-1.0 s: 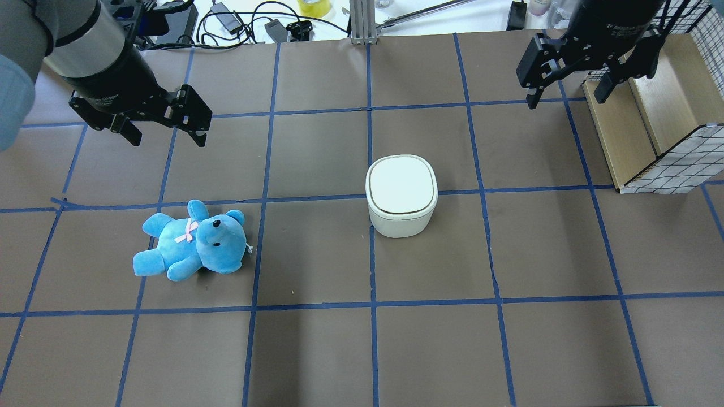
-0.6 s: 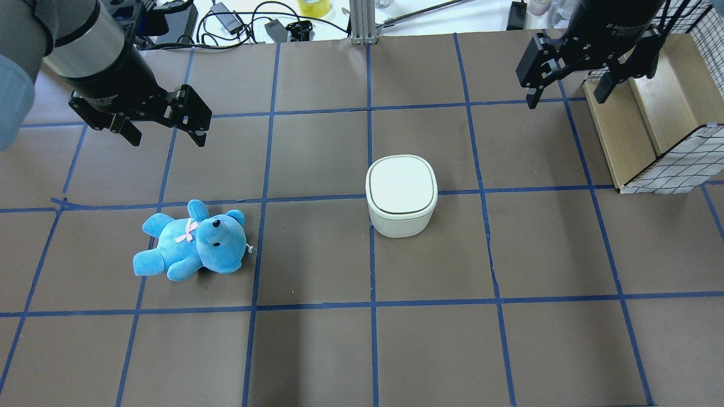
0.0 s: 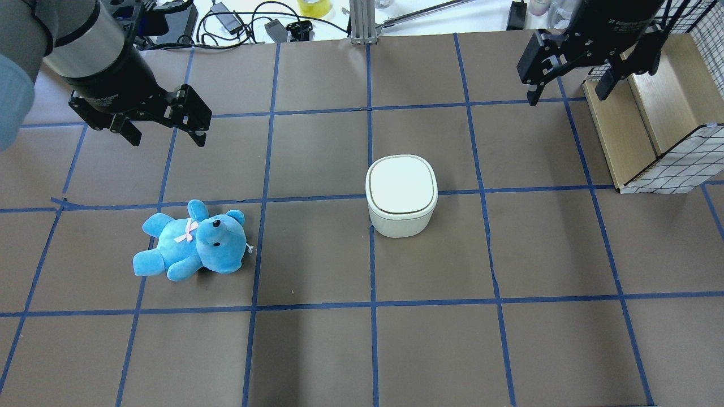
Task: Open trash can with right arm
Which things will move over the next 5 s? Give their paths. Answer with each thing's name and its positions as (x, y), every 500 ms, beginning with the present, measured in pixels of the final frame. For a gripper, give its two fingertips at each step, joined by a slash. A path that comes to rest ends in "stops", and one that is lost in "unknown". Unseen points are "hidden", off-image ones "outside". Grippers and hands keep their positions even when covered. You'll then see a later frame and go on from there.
robot's right gripper: (533, 101)/(597, 96) (496, 97)/(557, 93) (407, 128)/(463, 127) (413, 169)/(424, 169) (409, 160)/(409, 160) (420, 163)/(420, 163) (428, 168)/(428, 168) (418, 181)/(418, 181) (408, 186)/(408, 186) stops

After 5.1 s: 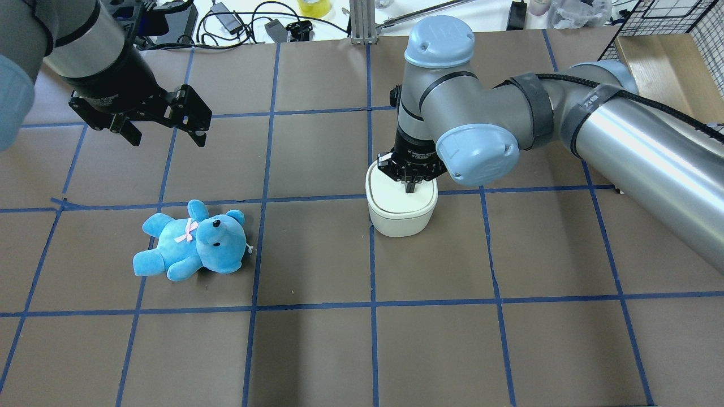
robot's right gripper: (410, 188)/(410, 188) (410, 183)/(410, 183) (412, 173)/(412, 173) (416, 144)/(419, 145) (415, 107)/(461, 106) (476, 67)/(535, 58) (519, 60)/(578, 48) (525, 61)/(584, 49) (531, 65)/(589, 55) (531, 70)/(592, 64) (510, 73)/(572, 70)

